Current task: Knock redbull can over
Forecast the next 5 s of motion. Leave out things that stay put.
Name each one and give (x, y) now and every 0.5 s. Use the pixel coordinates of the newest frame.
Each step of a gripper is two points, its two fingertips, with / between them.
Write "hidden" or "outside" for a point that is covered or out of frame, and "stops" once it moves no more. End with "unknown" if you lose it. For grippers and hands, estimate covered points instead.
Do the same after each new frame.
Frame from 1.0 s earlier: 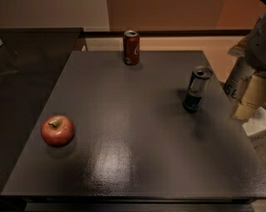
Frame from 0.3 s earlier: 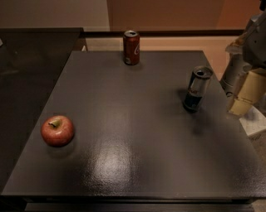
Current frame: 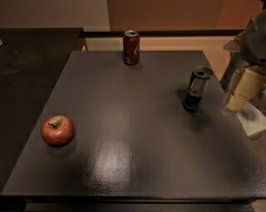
robot gripper with beige fingers: (227, 112)/(225, 47) (223, 108)/(226, 47) (219, 104)/(229, 45) (215, 104)/(227, 49) (211, 104)/(224, 52) (209, 107)/(221, 56) (206, 109)/(218, 59) (203, 111)/(214, 62) (199, 111)/(210, 63) (194, 107)/(204, 66) (190, 100)/(199, 68)

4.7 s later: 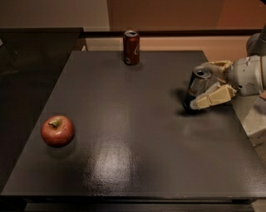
blue and silver Red Bull can: (197, 89) (195, 87) (193, 84) (191, 79) (189, 75) (190, 75) (191, 76) (190, 77) (181, 71) (174, 71) (172, 81)
robot gripper with beige fingers: (193, 106)/(202, 66) (188, 98)/(197, 69) (184, 89)/(192, 72) (182, 86)/(190, 69) (180, 82)/(187, 65) (182, 84)/(187, 68) (184, 87)/(187, 70) (183, 89)/(186, 72) (175, 84)/(179, 68) (168, 84)/(172, 68) (168, 94)/(171, 77)

